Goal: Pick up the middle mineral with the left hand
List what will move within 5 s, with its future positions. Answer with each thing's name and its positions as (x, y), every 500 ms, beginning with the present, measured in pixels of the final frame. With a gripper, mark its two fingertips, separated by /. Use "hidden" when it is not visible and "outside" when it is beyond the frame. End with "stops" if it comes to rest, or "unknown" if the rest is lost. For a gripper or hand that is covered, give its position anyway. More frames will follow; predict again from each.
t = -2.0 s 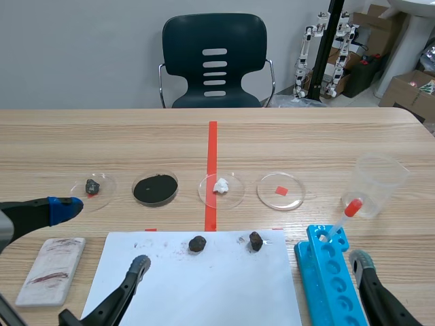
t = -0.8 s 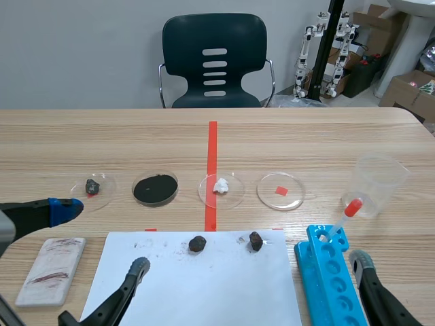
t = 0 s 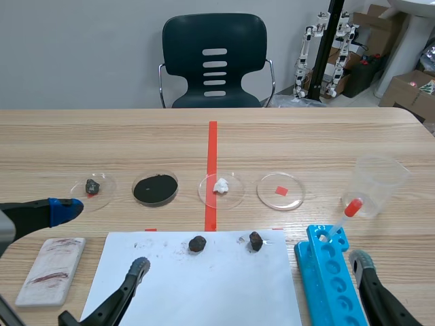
robot's left gripper: (81, 212)/(136, 256) (107, 192)/(156, 221) (131, 206)/(172, 215) (131, 223)/(176, 221) (156, 236)/(197, 237) (175, 234)/(213, 238) (183, 236)/(219, 241) (183, 239)/(218, 245) (193, 237)/(214, 240) (199, 238)/(208, 239) (195, 237)/(212, 240)

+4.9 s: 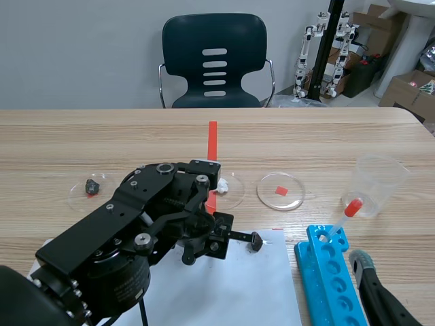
dark brown mineral rock: hidden hidden hidden hidden (126, 218) (125, 249) (117, 257) (111, 254) stops
robot's left gripper: (195, 237)/(213, 240) (197, 240)/(208, 241) (199, 237)/(207, 238) (162, 210)/(172, 211) (125, 207)/(137, 210) (129, 252)/(142, 261) (119, 242)/(133, 252) (111, 242)/(126, 251) stops

